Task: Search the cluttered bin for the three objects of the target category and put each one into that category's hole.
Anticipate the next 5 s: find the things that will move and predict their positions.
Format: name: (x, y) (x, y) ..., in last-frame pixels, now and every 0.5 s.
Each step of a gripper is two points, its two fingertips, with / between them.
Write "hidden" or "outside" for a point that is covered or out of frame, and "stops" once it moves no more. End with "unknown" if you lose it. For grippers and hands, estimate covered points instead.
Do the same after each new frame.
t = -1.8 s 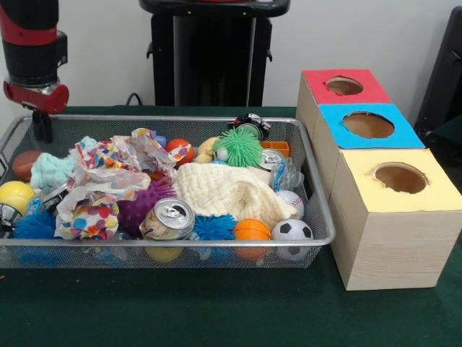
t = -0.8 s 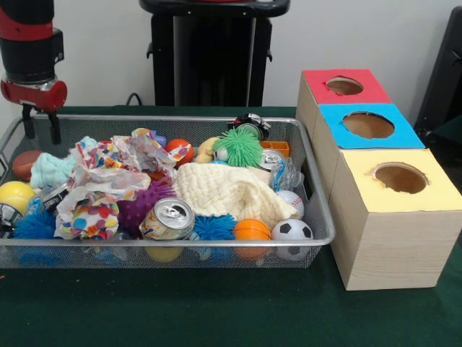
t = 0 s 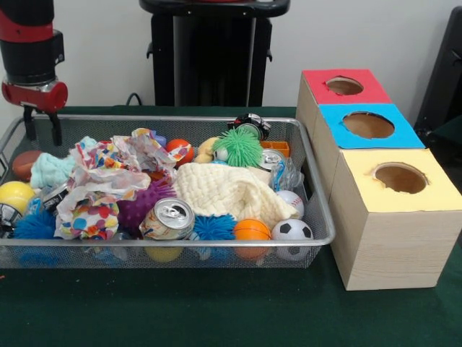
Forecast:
small brown toy football: (30, 166) (30, 166) (30, 166) (30, 166) (30, 166) (28, 167) (28, 168) (20, 158) (6, 135) (5, 117) (29, 108)
gripper: (50, 145)/(31, 141) (50, 145)/(31, 141) (49, 142)/(29, 138) (50, 151)/(31, 147) (54, 165)/(34, 162) (43, 168)/(40, 168) (41, 170)/(40, 170) (38, 161)/(36, 161) (10, 129)/(8, 128) outside (41, 93)/(40, 93)

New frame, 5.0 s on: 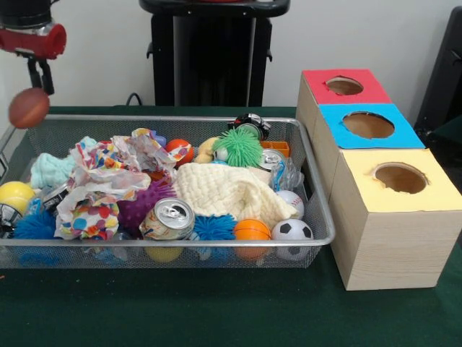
small brown toy football: (29, 108) (41, 158) (30, 165) stops
gripper: (41, 94)/(39, 93) (91, 79)/(91, 79) (108, 76)/(108, 76) (112, 82)/(112, 82) (89, 101)/(89, 101) (62, 117)/(62, 117) (57, 120)/(57, 120) (57, 120)/(57, 120) (55, 121)/(55, 121) (45, 132)/(45, 132) (41, 143)/(41, 143)

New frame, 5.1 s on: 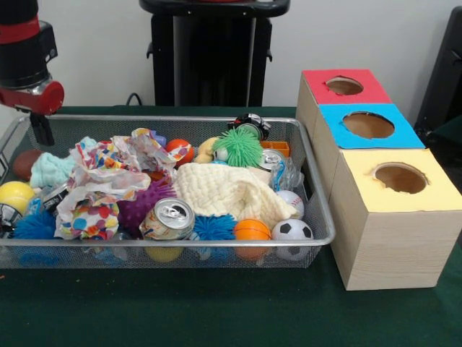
gripper: (41, 146)/(41, 146) (46, 159)/(46, 159) (48, 165)/(48, 165) (49, 167)/(49, 167) (50, 169)/(50, 169) stops

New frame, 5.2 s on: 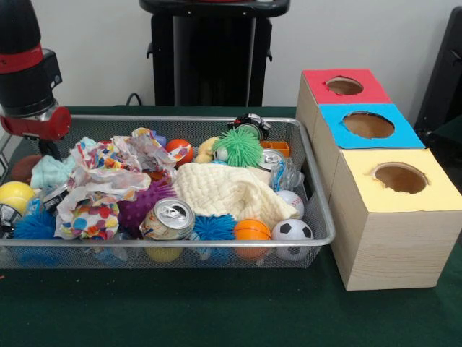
gripper: (52, 172)/(52, 172) (52, 172)/(52, 172) (51, 170)/(51, 170) (51, 169)/(51, 169) (48, 165)/(48, 165) (39, 145)/(39, 145) (29, 130)/(29, 130) (17, 118)/(17, 118) (14, 118)/(14, 118) (17, 120)/(17, 120) (18, 120)/(18, 120)

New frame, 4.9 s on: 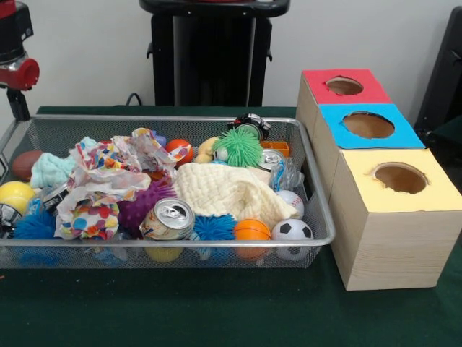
gripper: (18, 120)/(18, 120) (19, 120)/(19, 120) (47, 109)/(47, 109) (75, 98)/(75, 98) (109, 97)/(109, 97) (141, 109)/(141, 109) (167, 116)/(167, 116) (195, 104)/(195, 104) (209, 100)/(209, 100) (213, 112)/(213, 112) (214, 126)/(214, 126)

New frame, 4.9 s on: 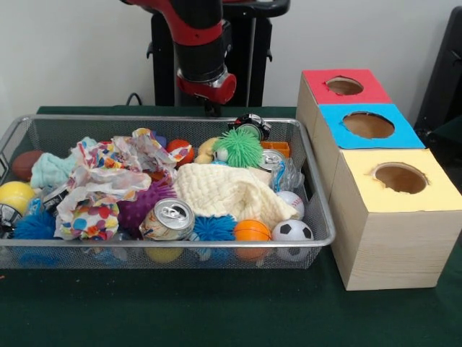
gripper: (214, 126)/(214, 126) (218, 114)/(218, 114) (206, 99)/(206, 99) (189, 95)/(189, 95) (183, 108)/(183, 108) (195, 128)/(195, 128) (210, 141)/(208, 141) (223, 149)/(199, 145) (229, 157)/(205, 153) (222, 162)/(199, 158) (193, 160)/(170, 154)

